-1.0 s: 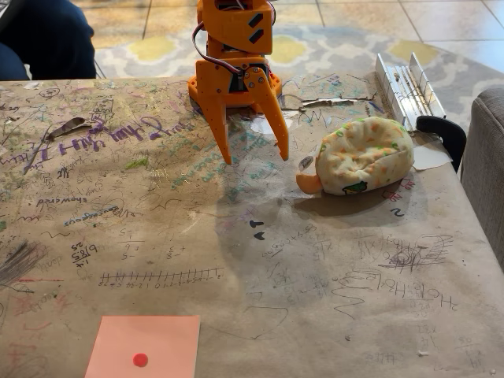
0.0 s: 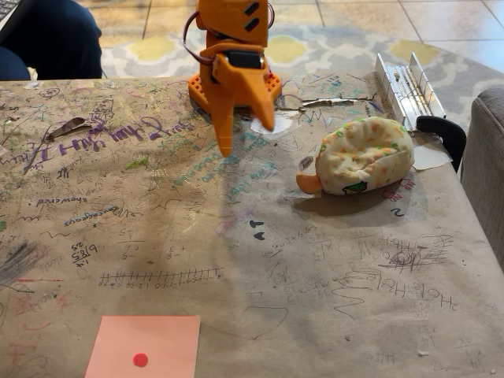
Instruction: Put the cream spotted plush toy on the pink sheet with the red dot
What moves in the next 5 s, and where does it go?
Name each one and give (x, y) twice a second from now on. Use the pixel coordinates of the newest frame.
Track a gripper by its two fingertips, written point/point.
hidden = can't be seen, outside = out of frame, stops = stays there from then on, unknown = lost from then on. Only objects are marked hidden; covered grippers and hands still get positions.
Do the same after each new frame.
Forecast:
cream spotted plush toy: (361, 158) (361, 158) (361, 159) (354, 157) (343, 154) hidden hidden (182, 211) (176, 246) (175, 248) (171, 242)
gripper: (228, 158)/(256, 162) (330, 43)/(406, 21) (342, 127)/(417, 145) (329, 152)/(379, 181) (329, 153)/(332, 155) outside outside (137, 201)/(146, 242) (185, 191)/(205, 233) (173, 215)/(191, 264) (156, 231)/(178, 275)

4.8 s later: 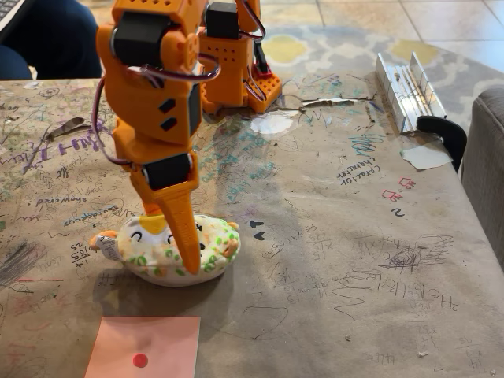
cream spotted plush toy: (173, 249) (167, 231) (158, 193) hidden hidden (167, 120) (161, 282) stops
gripper: (163, 230)/(186, 274) (154, 224)/(172, 270) (153, 202)/(153, 203) (216, 36)/(216, 35) outside (116, 115)/(106, 137) (68, 221)/(58, 265) (184, 170)/(222, 205) (222, 130)/(260, 125) (231, 161)/(277, 164) (196, 163)/(254, 173)

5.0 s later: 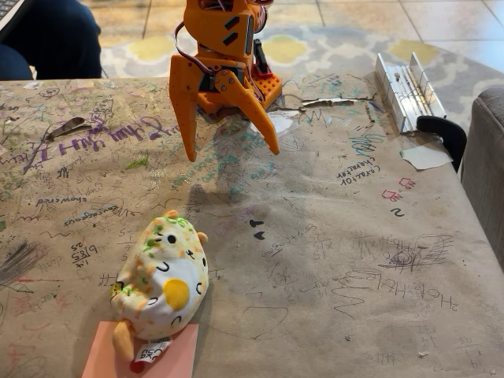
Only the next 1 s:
gripper: (196, 163)/(254, 173) (213, 166)/(268, 171) (224, 167)/(279, 170)

